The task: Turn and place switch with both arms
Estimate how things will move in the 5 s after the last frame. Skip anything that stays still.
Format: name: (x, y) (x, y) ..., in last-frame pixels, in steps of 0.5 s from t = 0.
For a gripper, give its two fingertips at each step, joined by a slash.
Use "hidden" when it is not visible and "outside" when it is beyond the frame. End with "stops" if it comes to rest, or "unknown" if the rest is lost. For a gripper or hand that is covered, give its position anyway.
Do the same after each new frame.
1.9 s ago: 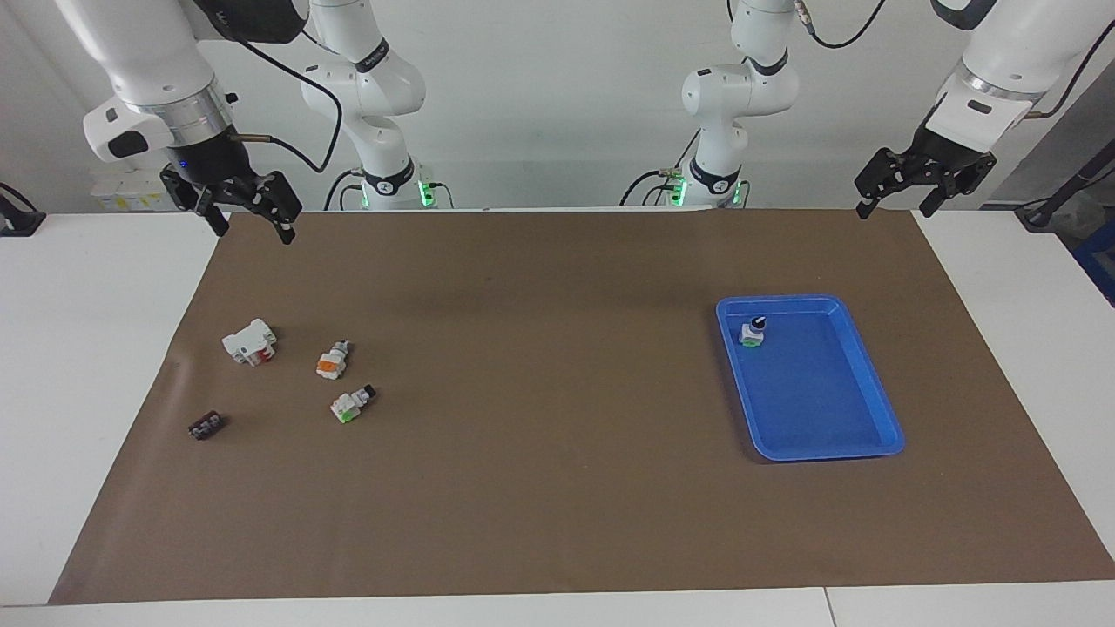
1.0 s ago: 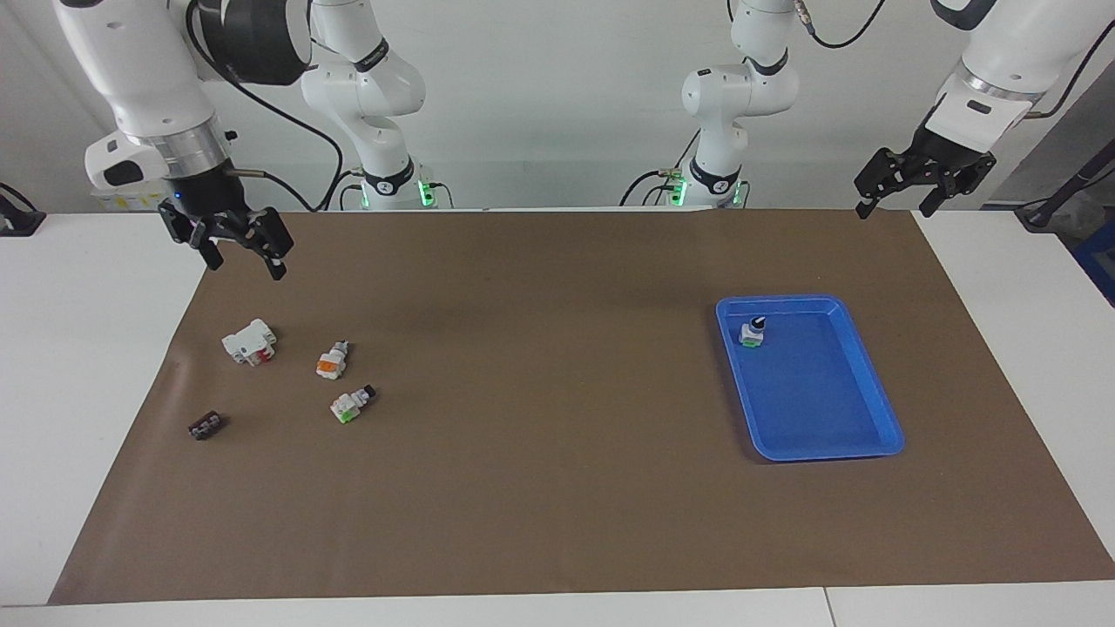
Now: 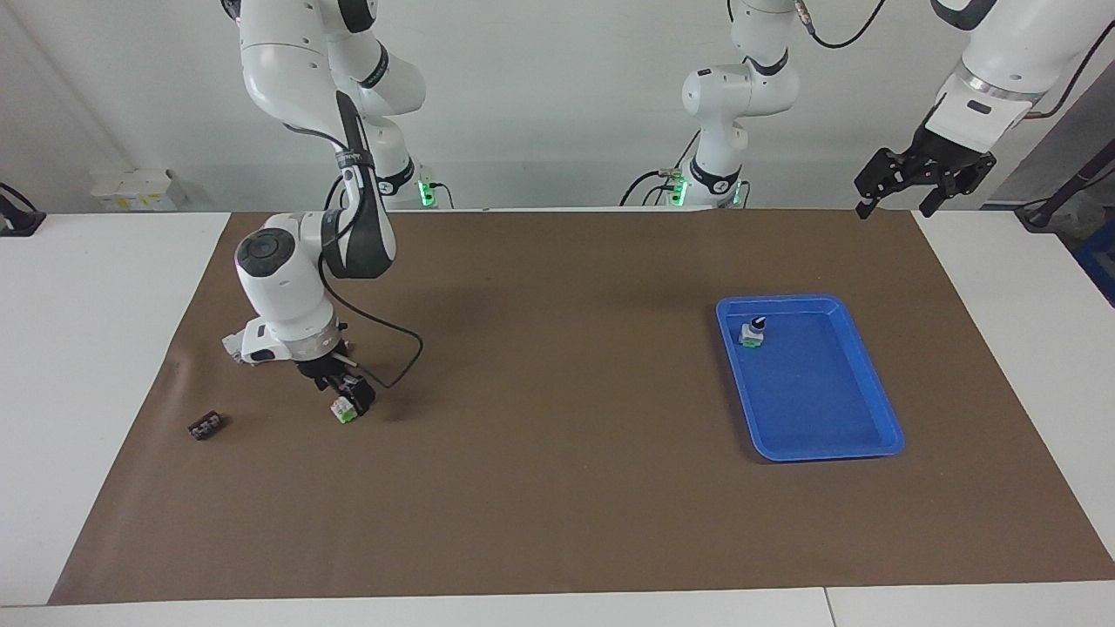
white and green selector switch with black knob: (352, 404) (352, 404) (350, 403) (363, 397) (417, 367) (467, 298) (523, 238) (569, 221) (605, 215) (635, 215) (649, 220)
robot's left gripper: (865, 213)/(924, 211) (865, 213)/(924, 211) (865, 213)/(924, 211) (865, 213)/(925, 211) (865, 213)/(925, 211) (865, 213)/(925, 211) (865, 213)/(925, 211) (865, 213)/(925, 211) (853, 210)/(913, 209) (758, 195)/(813, 197) (717, 193)/(750, 182)
robot's right gripper: (326, 390)/(363, 412) (333, 389)/(366, 411) (340, 400)/(358, 414) (355, 401)/(366, 411) (418, 370)/(427, 382) (471, 298)/(478, 311) (528, 234)/(534, 247) (576, 210)/(582, 223) (616, 206)/(622, 220) (646, 204)/(650, 219) (657, 214)/(662, 228)

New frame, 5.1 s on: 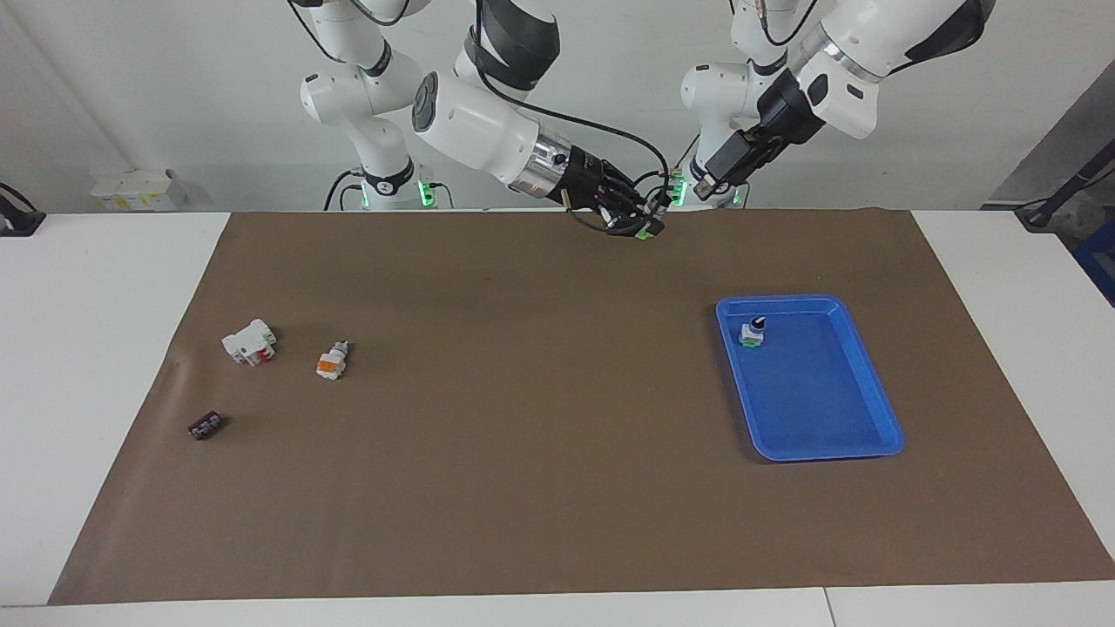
robot's left gripper: (701, 194)/(732, 181) (670, 200)/(690, 191) (665, 201)/(675, 196) (661, 197)/(663, 196) (661, 197)/(664, 196) (665, 200)/(669, 202) stops

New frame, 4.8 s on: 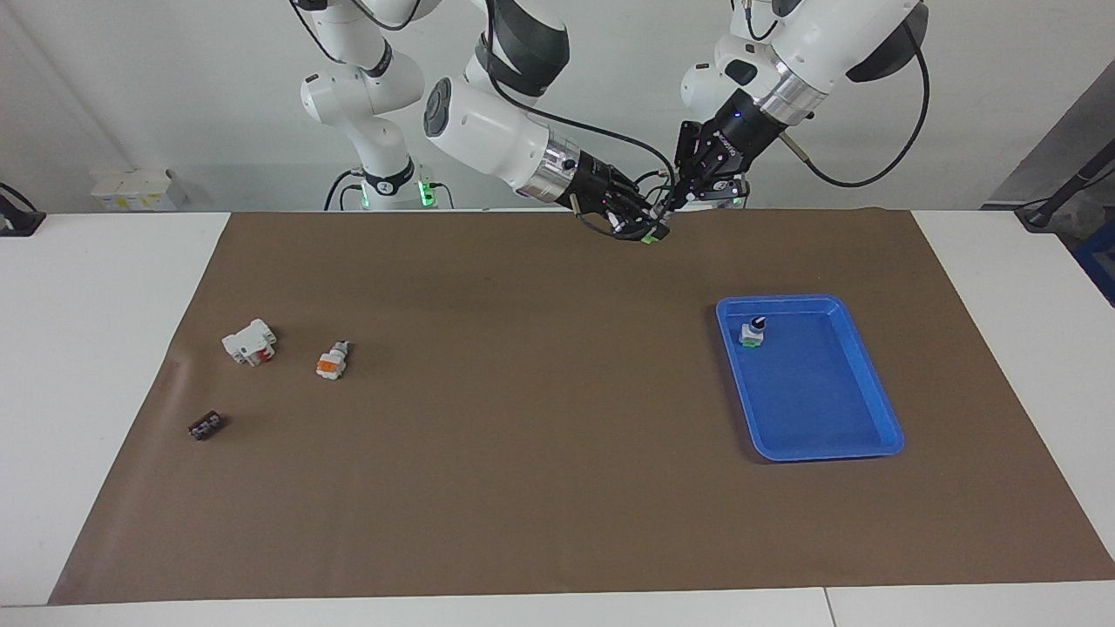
white and green selector switch with black knob: (657, 225) (661, 225) (684, 233) (727, 264) (777, 296) (799, 323) (789, 336) stops
robot's left gripper: (672, 201)/(675, 205) (674, 201)/(677, 206) (702, 212)/(705, 217) (732, 236)/(736, 240) (799, 275)/(803, 278) (814, 307)/(818, 310) (798, 321)/(802, 324) (786, 308)/(817, 327) (791, 272)/(844, 284) (823, 218)/(885, 227) (855, 195)/(920, 199)
robot's right gripper: (661, 219)/(666, 233) (663, 219)/(668, 233) (651, 215)/(659, 238) (592, 222)/(611, 249) (457, 279)/(498, 294) (315, 258)/(370, 267) (228, 202)/(290, 209) (241, 213)/(303, 219) stops

